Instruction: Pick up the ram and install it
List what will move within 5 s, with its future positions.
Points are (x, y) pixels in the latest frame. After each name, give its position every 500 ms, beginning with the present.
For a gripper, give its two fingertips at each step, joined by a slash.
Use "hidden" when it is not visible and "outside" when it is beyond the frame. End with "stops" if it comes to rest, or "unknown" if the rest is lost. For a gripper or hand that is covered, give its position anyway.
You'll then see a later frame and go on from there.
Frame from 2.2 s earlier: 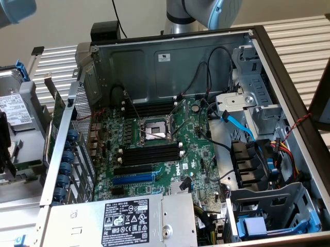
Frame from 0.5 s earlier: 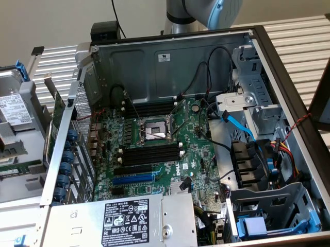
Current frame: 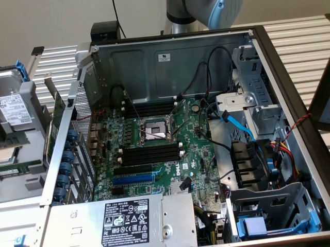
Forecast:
green RAM stick: (3, 142) (3, 130) (4, 118) (5, 106) (9, 98) (12, 91) (18, 88) (23, 85) (27, 83) (36, 80) (43, 77)
black robot gripper: (2, 141)/(3, 138) (3, 130)/(5, 127) (5, 118)/(6, 114) (7, 105)/(8, 101) (12, 96)/(14, 93) (18, 88)/(19, 85) (24, 85)/(26, 82) (31, 82)/(32, 79) (35, 80)/(36, 77) (44, 77)/(45, 74) (52, 75)/(53, 72)

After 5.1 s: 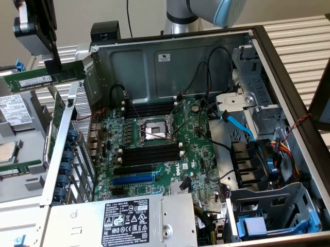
green RAM stick: (45, 77) (51, 76) (61, 75) (71, 74) (80, 72) (93, 71) (105, 71) (114, 72) (116, 74) (118, 75) (120, 76)
black robot gripper: (54, 74)/(55, 71) (61, 73)/(62, 70) (71, 72)/(72, 69) (81, 71)/(82, 68) (91, 70)/(92, 67) (104, 68)/(105, 65) (116, 68)/(117, 65) (125, 69)/(125, 66) (127, 72)/(127, 69) (128, 74)/(128, 70) (130, 74)/(131, 70)

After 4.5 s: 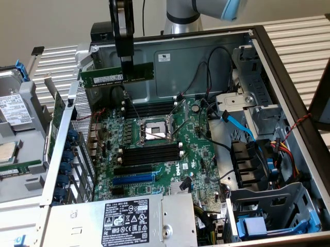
green RAM stick: (118, 75) (120, 76) (123, 76) (126, 78) (128, 81) (129, 86) (135, 90) (142, 93) (143, 97) (144, 101) (145, 104)
black robot gripper: (128, 74)/(128, 70) (130, 74)/(131, 70) (133, 74)/(134, 70) (136, 76)/(136, 73) (138, 79)/(138, 76) (139, 84)/(139, 81) (145, 88)/(145, 85) (152, 92)/(152, 89) (153, 95)/(153, 92) (154, 99)/(154, 96) (154, 103)/(154, 100)

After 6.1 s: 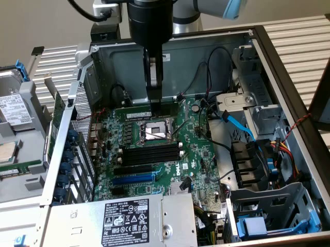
green RAM stick: (146, 113) (147, 119) (148, 126) (148, 130) (148, 133) (148, 136) (149, 138) (149, 139) (149, 140) stops
black robot gripper: (156, 112)/(156, 109) (156, 118)/(156, 115) (157, 125)/(157, 122) (157, 129)/(157, 126) (157, 133)/(157, 130) (157, 136)/(157, 133) (157, 137)/(157, 134) (157, 139)/(157, 135) (157, 140)/(157, 137) stops

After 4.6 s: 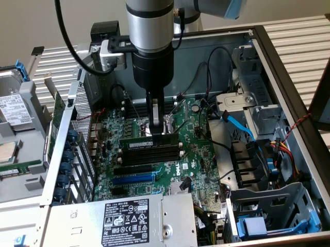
green RAM stick: (149, 142) (149, 143) (149, 144) (150, 146) (150, 147) (150, 147) stops
black robot gripper: (157, 142)/(157, 138) (157, 143)/(157, 139) (157, 144)/(157, 141) (158, 145)/(158, 142) (158, 146)/(158, 143) (158, 146)/(158, 143) stops

